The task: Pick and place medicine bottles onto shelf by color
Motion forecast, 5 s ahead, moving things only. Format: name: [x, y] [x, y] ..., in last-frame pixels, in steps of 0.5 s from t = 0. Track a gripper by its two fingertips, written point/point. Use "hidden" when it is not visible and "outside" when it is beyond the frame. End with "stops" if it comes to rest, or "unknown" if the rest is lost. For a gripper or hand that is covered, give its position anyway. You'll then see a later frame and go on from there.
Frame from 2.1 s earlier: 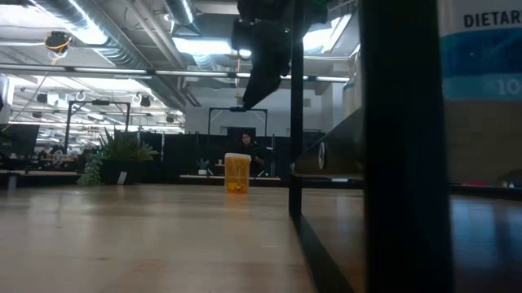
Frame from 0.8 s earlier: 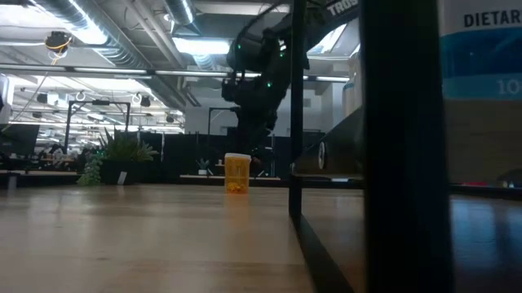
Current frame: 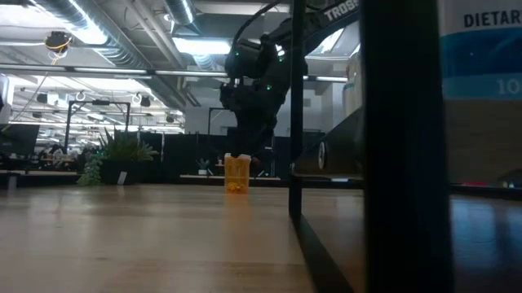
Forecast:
orange pill bottle with white cap: [237, 173] [237, 173] [237, 173] [246, 155] [272, 103] [326, 50] hidden hidden hidden hidden hidden
robot's right gripper: [234, 150]/[240, 157] [233, 158]/[239, 164] [233, 159]/[238, 163] [239, 156]/[244, 160] [261, 84]/[263, 94] [323, 17]/[320, 35] [410, 8]/[407, 30] [504, 11]/[504, 39] outside outside outside

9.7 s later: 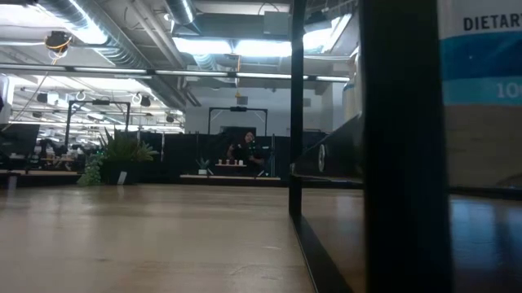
robot's left gripper: outside outside outside outside outside outside [88, 37]/[88, 36] stops
robot's right gripper: outside outside outside outside outside [514, 6]/[513, 7] stops

